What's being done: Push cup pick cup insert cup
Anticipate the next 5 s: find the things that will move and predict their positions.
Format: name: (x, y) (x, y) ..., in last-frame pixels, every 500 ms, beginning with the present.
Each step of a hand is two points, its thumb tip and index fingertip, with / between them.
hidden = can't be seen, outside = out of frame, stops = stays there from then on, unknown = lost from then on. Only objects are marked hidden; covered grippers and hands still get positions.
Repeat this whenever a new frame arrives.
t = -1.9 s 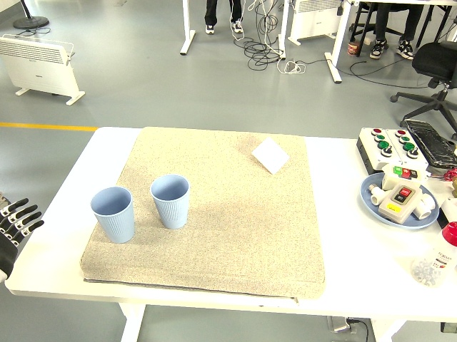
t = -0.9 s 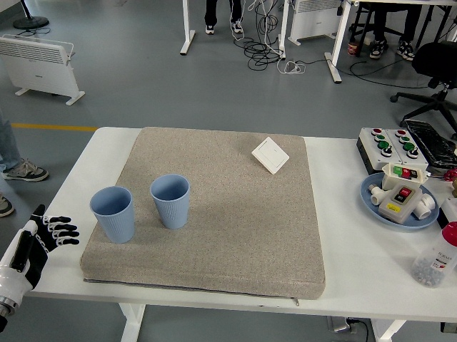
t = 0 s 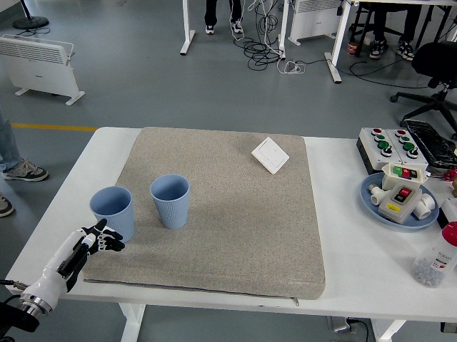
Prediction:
blue ribbed plastic cup: (114, 214) (114, 214) (114, 212) (115, 210) (116, 207) (119, 200) (121, 194) (124, 187) (124, 183) stops
black and white robot hand: (105, 220)/(121, 237) (108, 217)/(127, 237) (114, 214)/(131, 233) (116, 214)/(131, 232) (118, 212)/(132, 229) (125, 204)/(135, 220) (129, 194)/(138, 209) (134, 185)/(143, 201) (134, 180)/(144, 195) (132, 175)/(142, 192) (129, 161)/(140, 176)

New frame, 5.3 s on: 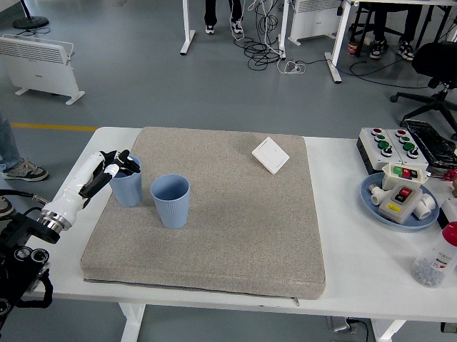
blue ribbed plastic cup: (171, 201) (171, 201) (171, 201) (171, 201) (170, 202) (168, 193) (147, 157) (121, 132) (117, 141) (114, 145) (113, 149)
black and white robot hand: (128, 152)/(139, 167) (193, 171)/(189, 133) (191, 222)/(201, 171) (175, 220)/(193, 176) (171, 220)/(191, 182) (169, 210)/(188, 172) (151, 174)/(165, 134) (127, 148)/(136, 107) (124, 154)/(132, 115) (121, 158)/(129, 119) (120, 163)/(128, 125)

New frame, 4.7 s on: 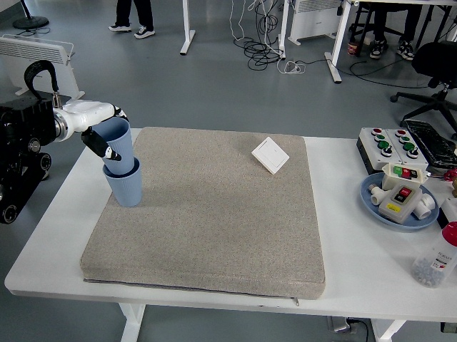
blue ribbed plastic cup: (113, 145) (114, 151) (119, 164) (122, 174) stops
black and white robot hand: (120, 159)/(128, 120) (121, 165)/(129, 128) (130, 160)/(127, 128) (133, 154)/(127, 112) (74, 74)/(72, 86) (12, 104)/(34, 104) (8, 143)/(37, 139) (13, 173)/(40, 168) (13, 177)/(40, 172) (10, 178)/(37, 173) (8, 182)/(36, 177)

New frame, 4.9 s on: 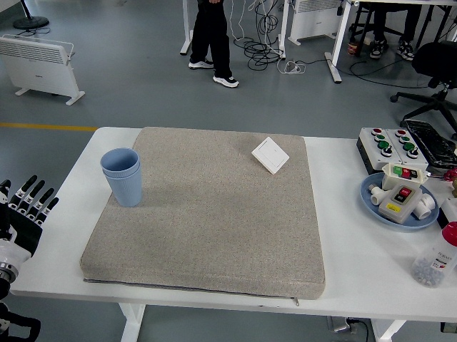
black and white robot hand: (9, 182)/(36, 177) (8, 183)/(36, 178) (8, 184)/(36, 179) (9, 180)/(37, 175) (10, 179)/(37, 173) (10, 177)/(37, 172) (11, 176)/(38, 171) (13, 174)/(40, 169) (15, 173)/(41, 168) (17, 173)/(44, 169) (19, 177)/(47, 172)

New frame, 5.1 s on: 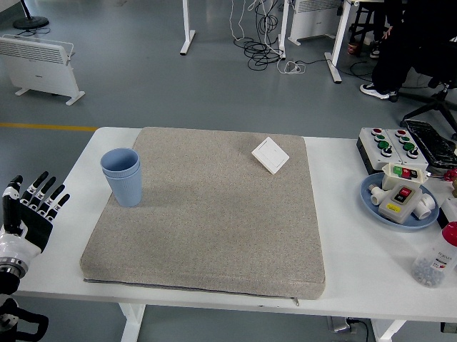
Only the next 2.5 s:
black and white robot hand: (20, 177)/(47, 172) (23, 181)/(49, 177) (26, 183)/(53, 180) (31, 180)/(58, 176) stops

